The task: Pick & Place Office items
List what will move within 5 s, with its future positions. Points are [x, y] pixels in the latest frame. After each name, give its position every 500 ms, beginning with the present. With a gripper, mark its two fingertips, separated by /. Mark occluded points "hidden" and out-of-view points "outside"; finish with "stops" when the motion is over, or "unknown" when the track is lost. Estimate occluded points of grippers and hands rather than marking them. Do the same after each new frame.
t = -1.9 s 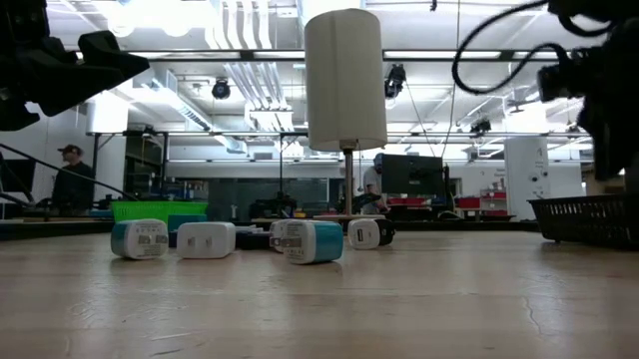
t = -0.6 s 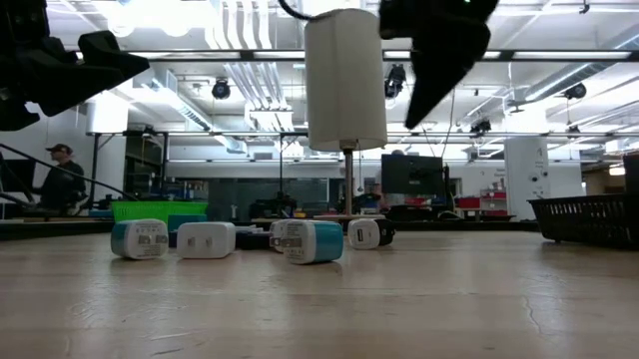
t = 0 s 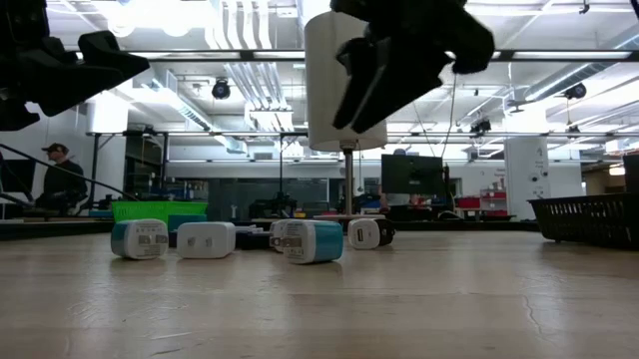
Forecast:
teal and white charger: [313, 242] [313, 242] [313, 242] [313, 242] [313, 242] [316, 242] [318, 243] [316, 243] [323, 221] [334, 182] [427, 103]
robot's right gripper: [357, 130]/[338, 126] [343, 163]/[315, 154] [331, 214]/[299, 196] [329, 229]/[296, 209] [327, 226]/[300, 214] [329, 228]/[301, 217] [340, 247]/[312, 237] [337, 259]/[312, 250] [332, 253]/[313, 247] [352, 189]/[339, 190] [439, 106]/[439, 114]

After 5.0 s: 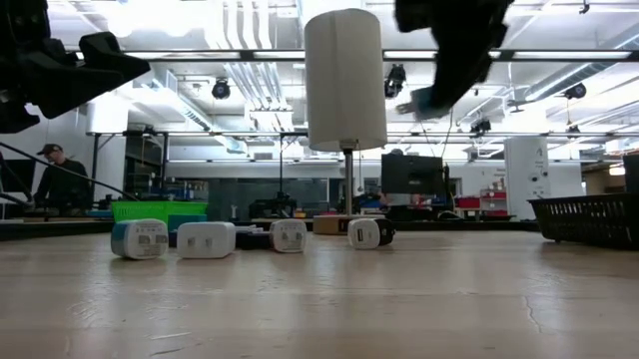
teal and white charger: [427, 103] [494, 130] [561, 157] [575, 178] [574, 183] [576, 187] hidden hidden hidden hidden hidden
robot's right gripper: [439, 106]/[439, 114] [498, 101]/[507, 109] [560, 156]/[579, 161] [568, 183]/[591, 184] [566, 190]/[590, 192] [565, 193]/[595, 194] [546, 173]/[576, 176] [481, 124]/[503, 133] [434, 121]/[453, 136] [378, 149]/[396, 161] [350, 180]/[370, 185]

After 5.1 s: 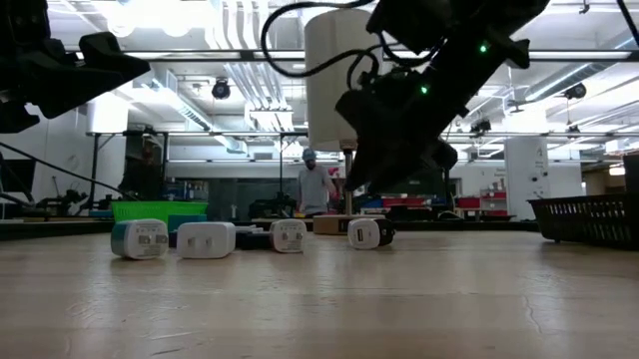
black and white charger: [379, 232] [379, 232] [379, 232] [378, 232] [377, 231] [390, 201] [457, 153] [525, 161] [589, 185] hidden hidden
white charger with metallic trim: [363, 233] [359, 231] [354, 228] [348, 228] [338, 233] stops
robot's right gripper: [349, 188]/[370, 191] [356, 201]/[378, 203] [359, 219]/[382, 220] [366, 229]/[385, 230] [367, 229]/[382, 230] [379, 197]/[393, 200] [449, 144]/[464, 149] [537, 130]/[555, 131] [581, 185]/[602, 182] [570, 197]/[594, 195] [562, 195]/[591, 193]

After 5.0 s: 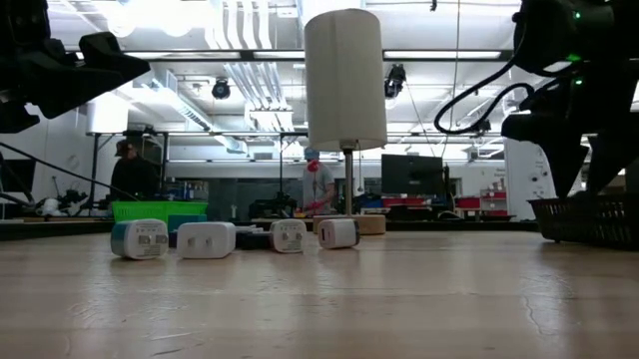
white charger with metallic trim: [338, 233] [338, 233] [338, 233] [338, 233] [338, 233] [338, 233] [339, 234] [340, 234] [350, 227] [400, 188] [449, 150]
robot's right gripper: [562, 195]/[591, 193] [524, 150]/[549, 151] [425, 111]/[435, 116] [397, 131]/[391, 129] [361, 175]/[355, 168] [339, 210]/[330, 201] [326, 247]/[318, 235] [329, 249]/[322, 241] [327, 248]/[322, 242] [337, 181]/[333, 180] [407, 129]/[408, 137]

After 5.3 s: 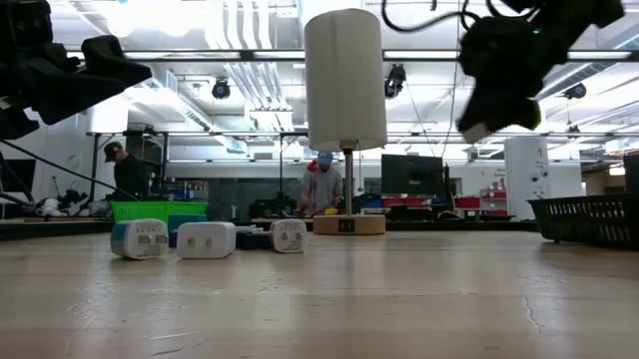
white charger with metallic trim: [478, 127] [560, 146] [592, 167] [598, 183] hidden hidden hidden hidden hidden hidden hidden
robot's right gripper: [462, 131]/[468, 141] [539, 158]/[555, 164] [572, 181]/[594, 181] [586, 206]/[606, 201] [578, 207]/[603, 201] [569, 191]/[597, 186] [484, 148]/[504, 153] [402, 141]/[419, 150] [367, 143]/[388, 153] [336, 140]/[359, 144] [285, 146]/[319, 146]

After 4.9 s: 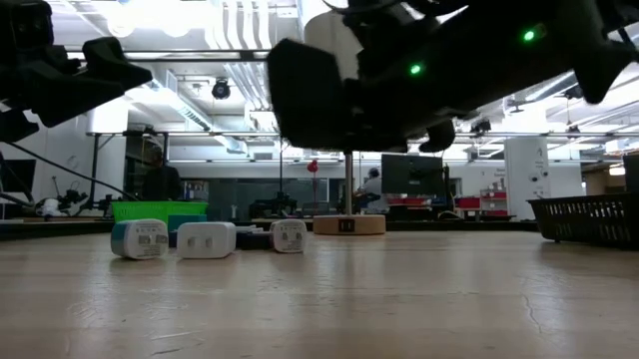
pink and white charger: [288, 235] [288, 235] [288, 235] [291, 235] [297, 234] [301, 234] [306, 211] [369, 153] [480, 96] [571, 75] [624, 110]
robot's right gripper: [295, 140]/[327, 141] [270, 170]/[306, 167] [270, 198]/[304, 199] [271, 216]/[305, 218] [275, 238]/[308, 240] [281, 240]/[302, 242] [280, 227]/[301, 229] [343, 164]/[363, 171] [468, 104]/[486, 108] [553, 83]/[574, 84] [611, 144]/[637, 144]

